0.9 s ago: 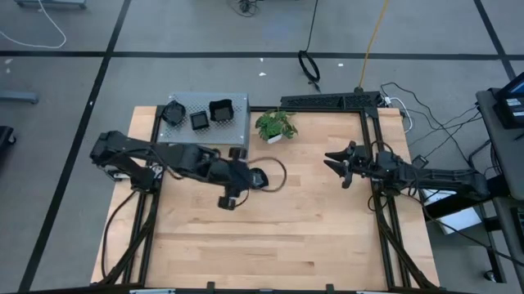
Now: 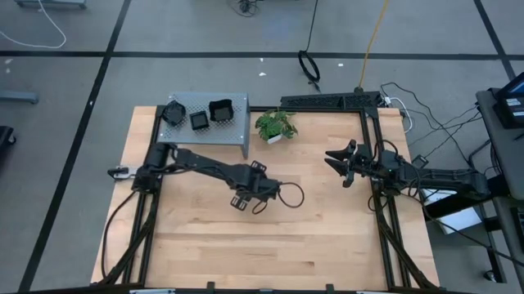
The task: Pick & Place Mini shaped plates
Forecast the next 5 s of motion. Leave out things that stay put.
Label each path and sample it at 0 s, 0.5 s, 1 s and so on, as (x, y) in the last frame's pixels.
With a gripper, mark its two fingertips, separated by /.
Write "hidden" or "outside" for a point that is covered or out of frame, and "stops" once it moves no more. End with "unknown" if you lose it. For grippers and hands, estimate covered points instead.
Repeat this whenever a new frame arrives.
black polygonal mini plate: hidden hidden hidden (251, 143) (220, 107) hidden (175, 112) stops
robot's left gripper: (252, 182)/(247, 190) (249, 177)/(248, 182) (250, 191)/(250, 192) (257, 171)/(257, 171) (229, 120)/(229, 120) (197, 104)/(197, 104) (179, 110)/(180, 110) (176, 114)/(177, 115) (175, 114)/(177, 114) (177, 106)/(185, 108) (168, 102)/(177, 107)

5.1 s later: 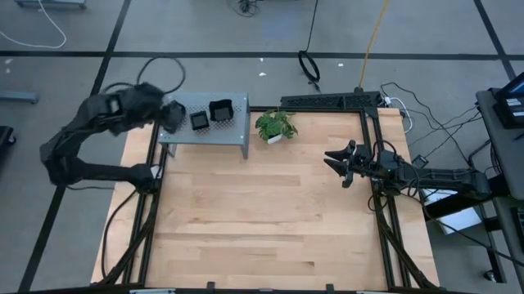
robot's left gripper: (164, 103)/(173, 108) (169, 119)/(176, 123) (185, 128)/(190, 132) (199, 133)/(203, 138) (202, 137)/(205, 142) stops

